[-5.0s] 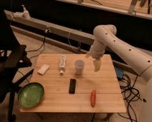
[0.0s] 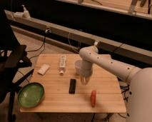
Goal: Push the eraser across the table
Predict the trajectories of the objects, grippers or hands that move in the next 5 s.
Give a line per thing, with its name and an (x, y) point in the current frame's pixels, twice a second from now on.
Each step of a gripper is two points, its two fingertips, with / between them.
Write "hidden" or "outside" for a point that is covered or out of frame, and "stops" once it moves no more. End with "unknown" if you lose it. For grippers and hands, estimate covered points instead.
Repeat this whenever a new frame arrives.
black eraser: (72, 86) (72, 86) (72, 86) (72, 86) (72, 86) (72, 86) (70, 86) (66, 86) (61, 87) (57, 87) (54, 88)
robot's right gripper: (89, 87)/(80, 84) (89, 88)/(80, 85) (87, 87)/(81, 85) (83, 86)/(82, 86) (81, 87)/(80, 86) (79, 87)/(78, 87) (77, 87)/(76, 87) (71, 86)/(70, 86) (66, 87)/(65, 87) (59, 87)/(58, 87) (55, 86)/(54, 86)

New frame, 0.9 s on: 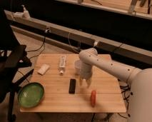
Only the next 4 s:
black eraser: (72, 86) (72, 86) (72, 86) (72, 86) (70, 86) (66, 86) (62, 87) (58, 87) (55, 87)
robot's right gripper: (88, 88)/(80, 85) (83, 86)/(82, 86) (82, 87)/(81, 86) (79, 87)/(78, 86) (77, 87)/(76, 87) (72, 86)/(71, 86) (67, 87)/(66, 87) (61, 87)/(60, 87) (54, 86)/(53, 86)

